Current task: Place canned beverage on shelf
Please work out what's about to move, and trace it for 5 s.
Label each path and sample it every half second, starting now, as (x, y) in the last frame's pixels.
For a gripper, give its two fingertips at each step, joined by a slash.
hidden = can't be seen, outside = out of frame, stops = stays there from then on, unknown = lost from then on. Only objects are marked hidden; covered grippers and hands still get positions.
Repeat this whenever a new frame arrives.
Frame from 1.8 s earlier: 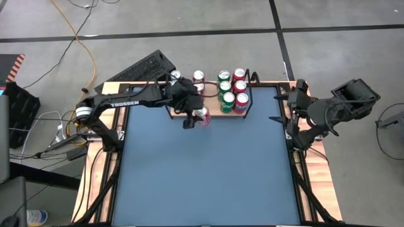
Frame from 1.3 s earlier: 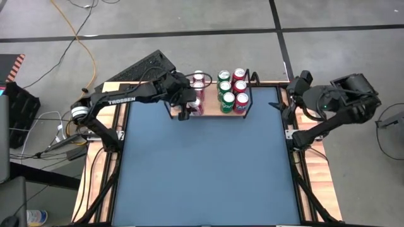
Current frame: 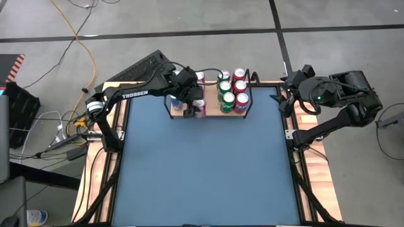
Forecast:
robot's left gripper: (201, 98)/(201, 109) (200, 96)/(200, 107) (200, 95)/(200, 106) (200, 96)/(201, 107) (200, 93)/(201, 107) (196, 92)/(198, 105) (191, 71)/(195, 88) (182, 63)/(182, 83) (156, 65)/(161, 82) (141, 82)/(145, 94) (138, 91)/(141, 101)
robot's right gripper: (271, 95)/(281, 80) (271, 95)/(281, 80) (271, 95)/(281, 80) (271, 95)/(281, 80) (271, 95)/(281, 80) (271, 95)/(281, 80) (264, 94)/(271, 76) (277, 101)/(280, 82) (309, 103)/(307, 86) (316, 110)/(311, 94) (290, 118)/(287, 104)

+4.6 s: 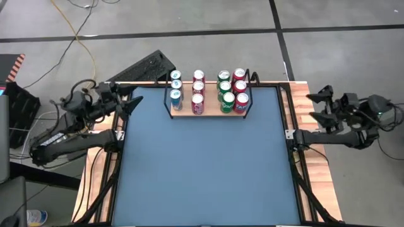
robot's left gripper: (139, 84)/(143, 95) (139, 93)/(142, 103) (148, 104)/(151, 114) (153, 109)/(156, 120) (157, 117)/(159, 127) (152, 110)/(157, 121) (150, 108)/(156, 118) (151, 110)/(155, 117) (150, 109)/(155, 116) stops
robot's right gripper: (311, 112)/(307, 96) (283, 122)/(280, 107) (261, 130)/(258, 117) (257, 132)/(256, 119) (254, 133)/(254, 119) (253, 128)/(255, 115) stops

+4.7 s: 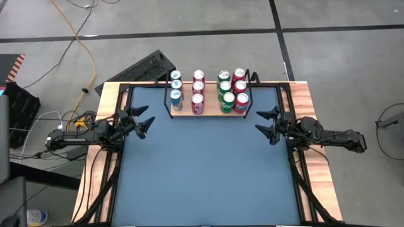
robot's left gripper: (149, 106)/(155, 117) (149, 106)/(155, 117) (151, 109)/(157, 121) (150, 108)/(156, 121) (153, 112)/(159, 126) stops

